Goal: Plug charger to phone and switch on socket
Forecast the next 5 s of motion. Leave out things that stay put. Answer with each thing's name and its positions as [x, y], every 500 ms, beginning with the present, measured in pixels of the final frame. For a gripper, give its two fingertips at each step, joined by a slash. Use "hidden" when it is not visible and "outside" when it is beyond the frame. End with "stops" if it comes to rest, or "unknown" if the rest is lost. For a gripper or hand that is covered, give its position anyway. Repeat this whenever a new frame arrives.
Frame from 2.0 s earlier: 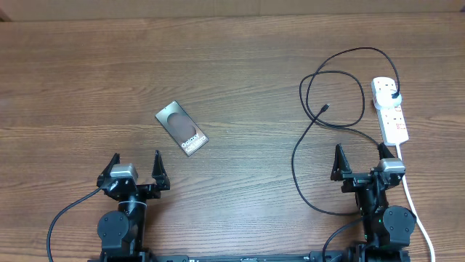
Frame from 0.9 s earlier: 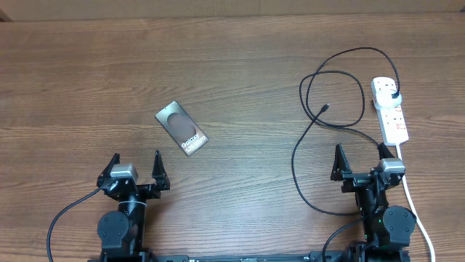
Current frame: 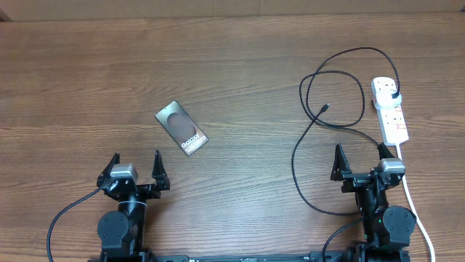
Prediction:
robot's left gripper: [118, 156]/[157, 153] [118, 156]/[157, 153] [118, 156]/[157, 153] [118, 156]/[157, 153] [118, 156]/[157, 153] [118, 156]/[157, 152] [115, 154]/[154, 151] [112, 135]/[153, 131] [132, 100]/[174, 97] [158, 108]/[195, 105] [142, 123]/[176, 101]

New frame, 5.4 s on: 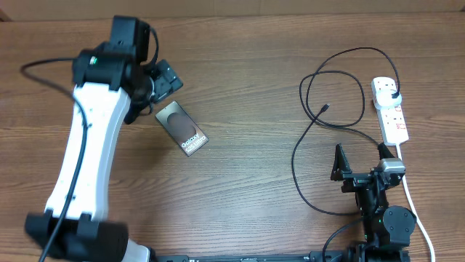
robot's left gripper: [138, 111]/[171, 87] [153, 122]/[182, 101] [157, 125]/[185, 105] [168, 131]/[195, 113] [167, 132]/[194, 115] [167, 137]/[193, 120] [171, 136]/[193, 121] [171, 134]/[191, 120] [169, 132]/[190, 119] [165, 134]/[187, 123] [170, 136]/[192, 125]

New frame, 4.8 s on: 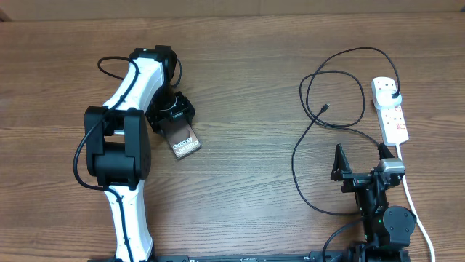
Galaxy smartphone: [177, 132] [184, 134] [184, 134] [184, 134] [184, 134] [185, 135] [186, 137] [205, 128] [225, 120] [233, 105] [233, 101]
robot's left gripper: [166, 135]/[188, 124] [172, 137]/[194, 125] [172, 137]/[195, 125] [172, 137]/[195, 126] [172, 138]/[194, 127] [172, 139]/[194, 127] [176, 141]/[198, 129] [196, 140]/[215, 124] [219, 127]/[231, 106] [231, 112]/[234, 87] [232, 108]/[234, 84]

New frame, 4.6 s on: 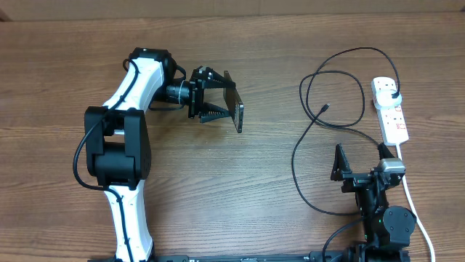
robot's right gripper: [340, 146]/[380, 145] [340, 146]/[380, 145] [340, 146]/[380, 145] [340, 146]/[380, 145] [329, 149]/[364, 143] [316, 158]/[339, 148] [321, 143]/[347, 132] [275, 135]/[303, 119] [231, 140]/[261, 119] [226, 117]/[252, 104] [223, 112]/[242, 102]

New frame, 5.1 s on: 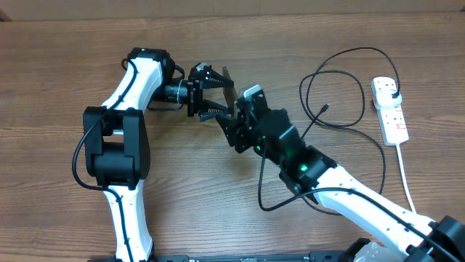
Galaxy smartphone: [232, 99] [231, 99] [230, 98] [230, 96] [260, 95] [311, 95] [325, 98] [289, 106] [260, 119] [256, 122] [253, 123]
robot's left gripper: [231, 107]/[233, 83] [230, 107]/[232, 83] [230, 106]/[231, 83] [229, 105]/[230, 82] [228, 108]/[230, 77] [213, 98]/[219, 71] [153, 108]/[185, 100] [151, 131]/[179, 112] [218, 123]/[222, 96] [239, 126]/[242, 103] [244, 125]/[247, 109]
robot's right gripper: [220, 115]/[237, 106] [226, 110]/[237, 105] [225, 107]/[235, 102] [235, 100]/[236, 100] [238, 99]/[239, 99] [300, 95]/[300, 95] [334, 103]/[334, 103] [296, 110]/[296, 110] [268, 121]/[268, 121] [264, 125]/[264, 125] [256, 124]/[256, 124]

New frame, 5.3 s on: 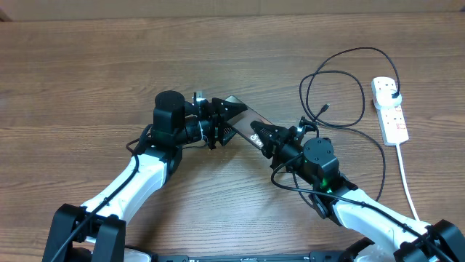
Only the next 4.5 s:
Galaxy smartphone: [250, 123] [246, 122] [244, 122] [227, 118] [206, 110] [221, 103] [239, 96] [238, 97] stops
robot's left gripper: [243, 122]/[245, 107] [244, 119]/[245, 111] [246, 117]/[247, 115] [236, 119]/[236, 119] [204, 106]/[204, 106] [212, 93]/[212, 93] [243, 94]/[243, 94] [242, 95]/[242, 94] [242, 96]/[242, 96] [235, 93]/[235, 93]
robot's right gripper: [253, 125]/[253, 125] [251, 125]/[251, 125] [252, 124]/[251, 126] [250, 128]/[255, 151] [263, 129]/[282, 146] [291, 104]/[319, 124] [307, 104]/[328, 120] [297, 125]/[314, 137] [304, 125]/[309, 128] [304, 143]/[304, 143]

